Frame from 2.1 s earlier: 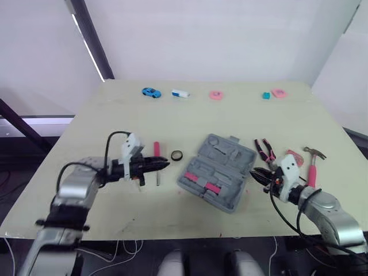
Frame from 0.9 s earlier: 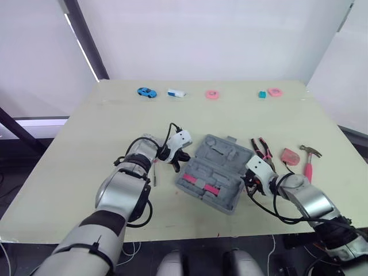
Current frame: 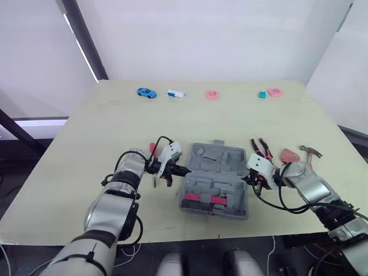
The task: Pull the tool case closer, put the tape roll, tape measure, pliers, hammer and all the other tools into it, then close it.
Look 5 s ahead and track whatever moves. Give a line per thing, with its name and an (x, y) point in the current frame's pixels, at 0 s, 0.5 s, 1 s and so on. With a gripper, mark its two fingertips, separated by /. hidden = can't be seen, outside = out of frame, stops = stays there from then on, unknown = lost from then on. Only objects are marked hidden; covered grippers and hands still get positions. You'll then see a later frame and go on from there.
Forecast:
grey tool case: (216, 180) (217, 183) (217, 190) (217, 191) (217, 194) (216, 197) (216, 202) (217, 205) (217, 207) (218, 209) (214, 212)
left gripper: (191, 170)/(191, 172) (190, 178)/(190, 179) (189, 185)/(189, 187) (189, 187)/(189, 188) (188, 189)/(188, 191) (186, 192)/(186, 194) (184, 199)/(184, 201) (184, 203)/(184, 205) (184, 205)/(184, 207) (183, 208)/(183, 210) (181, 209)/(181, 211)
right gripper: (241, 178)/(241, 179) (243, 180)/(243, 181) (242, 184)/(242, 185) (242, 185)/(242, 187) (242, 188)/(242, 189) (242, 191)/(242, 192) (243, 196)/(243, 197) (244, 198)/(244, 200) (244, 200)/(244, 202) (244, 202)/(244, 204) (240, 205)/(240, 206)

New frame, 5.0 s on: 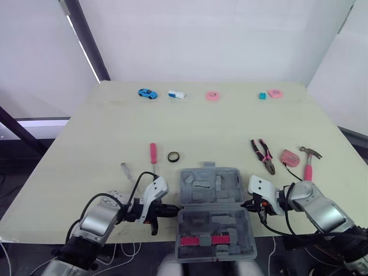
left gripper: (181, 209)/(181, 211) (181, 210)/(181, 212) (176, 206)/(176, 208) (156, 201)/(161, 205) (123, 203)/(138, 213) (113, 201)/(131, 212) (118, 193)/(134, 206) (128, 180)/(143, 196) (139, 168)/(151, 187) (155, 155)/(160, 175) (180, 146)/(177, 158)
right gripper: (240, 205)/(240, 206) (240, 205)/(240, 206) (247, 201)/(247, 202) (276, 195)/(272, 201) (316, 196)/(304, 212) (324, 194)/(309, 212) (310, 185)/(297, 204) (287, 171)/(278, 193) (264, 156)/(258, 182) (260, 152)/(253, 177) (271, 154)/(260, 177)

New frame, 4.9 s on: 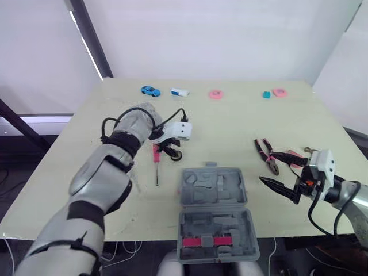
black tape roll: (175, 156) (175, 156) (177, 156) (180, 159) (183, 164) (188, 172) (190, 176) stops
left gripper: (180, 145)/(177, 157) (179, 150)/(175, 160) (180, 155)/(176, 164) (181, 159)/(179, 165) (183, 165)/(182, 171) (188, 173)/(186, 178) (191, 177)/(189, 182) stops
right gripper: (270, 154)/(259, 177) (275, 156)/(263, 178) (276, 156)/(264, 178) (277, 159)/(266, 182) (277, 167)/(267, 193) (282, 173)/(271, 200) (285, 177)/(273, 203) (285, 177)/(273, 204) (285, 173)/(272, 199) (283, 176)/(271, 202) (283, 176)/(270, 202)

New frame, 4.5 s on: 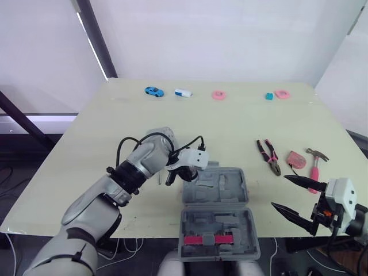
left gripper: (192, 175)/(190, 181) (192, 176)/(189, 182) (192, 177)/(189, 183) (191, 176)/(189, 182) (190, 165)/(189, 176) (188, 166)/(190, 177) (190, 167)/(192, 173) (194, 172)/(195, 177) (193, 170)/(194, 175) (152, 177)/(162, 183) (122, 196)/(140, 204)
right gripper: (283, 176)/(271, 202) (283, 176)/(270, 202) (282, 175)/(269, 201) (282, 175)/(270, 201) (282, 174)/(269, 200) (280, 170)/(267, 195) (277, 171)/(265, 195) (276, 171)/(264, 196) (269, 166)/(255, 187) (271, 163)/(255, 178) (310, 186)/(293, 200)

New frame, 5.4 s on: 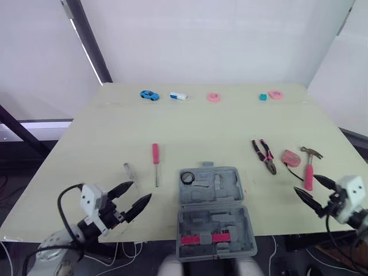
pink tape measure: (292, 158) (292, 158) (292, 158) (292, 158) (290, 164) (285, 181) (275, 200) (270, 205) stops
left gripper: (133, 181)/(152, 194) (158, 170)/(171, 192) (173, 167)/(181, 195) (175, 169)/(182, 199) (172, 172)/(179, 203) (170, 177)/(177, 208) (164, 186)/(169, 217) (164, 186)/(168, 216) (167, 181)/(171, 211) (173, 183)/(175, 213) (174, 183)/(175, 215)
right gripper: (313, 175)/(293, 187) (300, 168)/(284, 173) (291, 164)/(281, 167) (287, 163)/(284, 166) (287, 172)/(285, 173) (281, 193)/(279, 194) (276, 216)/(275, 218) (276, 222)/(275, 223) (275, 216)/(274, 225) (275, 187)/(281, 213) (265, 188)/(280, 215)

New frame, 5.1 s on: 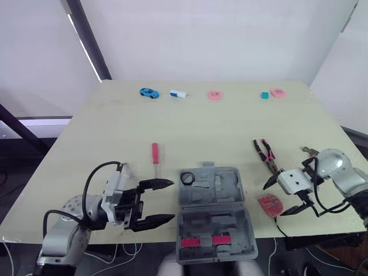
pink tape measure: (271, 205) (271, 205) (252, 191) (233, 177) (226, 173) (226, 176) (226, 177) stops
left gripper: (174, 183)/(175, 216) (174, 185)/(175, 219) (169, 183)/(172, 215) (163, 180)/(168, 210) (159, 181)/(166, 209) (156, 183)/(164, 211) (155, 185)/(163, 213) (156, 186)/(163, 214) (159, 182)/(167, 210) (153, 184)/(163, 208) (139, 193)/(152, 210)
right gripper: (263, 189)/(279, 216) (261, 193)/(278, 218) (244, 182)/(257, 202) (228, 172)/(237, 187) (219, 169)/(228, 182) (216, 172)/(227, 184) (217, 172)/(225, 184) (223, 167)/(224, 180) (225, 167)/(223, 178) (240, 173)/(236, 183) (267, 180)/(257, 191)

